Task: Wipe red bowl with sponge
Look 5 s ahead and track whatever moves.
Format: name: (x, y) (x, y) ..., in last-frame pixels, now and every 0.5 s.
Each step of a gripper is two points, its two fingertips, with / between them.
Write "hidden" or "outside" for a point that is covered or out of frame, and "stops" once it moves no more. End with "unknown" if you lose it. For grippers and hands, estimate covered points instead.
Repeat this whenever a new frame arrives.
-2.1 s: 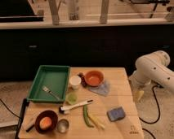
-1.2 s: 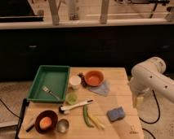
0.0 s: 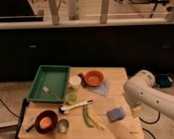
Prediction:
robot's right gripper: (135, 116)/(124, 96) (133, 118)/(121, 99) (132, 118)/(118, 101) (131, 118)/(117, 102) (131, 119)/(116, 103) (132, 120)/(116, 105) (132, 121)/(116, 106) (131, 122)/(116, 107) (130, 122)/(115, 107) (129, 123)/(114, 108) (127, 122)/(114, 108)

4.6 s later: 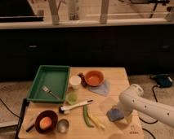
blue sponge: (116, 114) (116, 115) (116, 116) (117, 114) (118, 109) (119, 105) (119, 100) (119, 96) (118, 92) (115, 87) (113, 82)
robot's right gripper: (129, 123)/(114, 108) (126, 122)/(114, 109) (122, 118)/(117, 113) (120, 113)/(119, 112) (121, 108)/(120, 107) (122, 103)/(121, 102) (123, 98)/(122, 97) (122, 94)/(121, 93) (120, 89)/(119, 88) (118, 84)/(117, 83) (116, 80)/(115, 79)

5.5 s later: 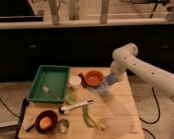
blue sponge: (112, 79) (110, 77) (108, 76) (107, 74) (105, 74) (104, 74) (102, 73) (100, 74) (99, 74) (97, 75) (96, 75)
robot's right gripper: (114, 77)/(113, 76) (112, 75)/(111, 74) (111, 74)/(110, 73) (109, 73)/(108, 72) (108, 72)/(107, 72) (106, 72)/(105, 71) (105, 72)/(104, 71) (103, 72)/(102, 71) (100, 73)/(99, 72) (99, 73)/(98, 73) (98, 74)/(97, 73)

